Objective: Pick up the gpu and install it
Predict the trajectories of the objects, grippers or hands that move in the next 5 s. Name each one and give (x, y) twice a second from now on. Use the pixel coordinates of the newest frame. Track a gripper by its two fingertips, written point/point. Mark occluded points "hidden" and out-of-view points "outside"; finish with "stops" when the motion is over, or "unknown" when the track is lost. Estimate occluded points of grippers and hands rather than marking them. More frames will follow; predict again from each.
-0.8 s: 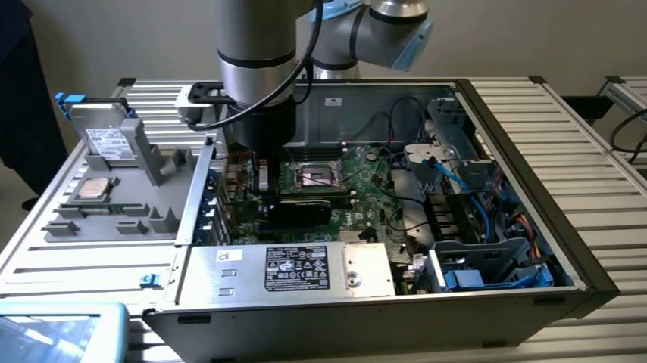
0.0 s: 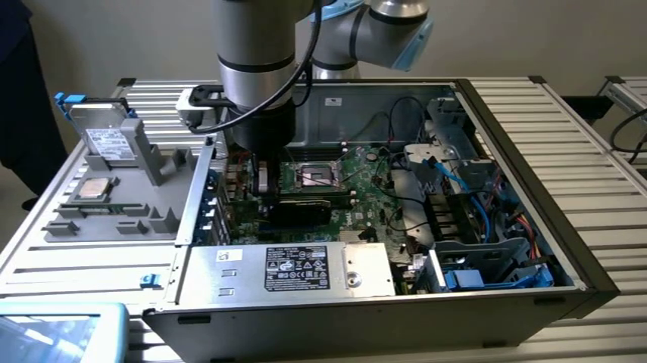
gripper: (271, 203)/(271, 203) (271, 202)/(271, 203) (271, 202)/(271, 203) (271, 203)/(271, 204) (270, 203)/(270, 204) (270, 203)/(270, 204) (270, 203)/(270, 204) (272, 204)/(272, 205) (276, 200)/(276, 201) (285, 200)/(285, 200) (286, 203)/(285, 204)

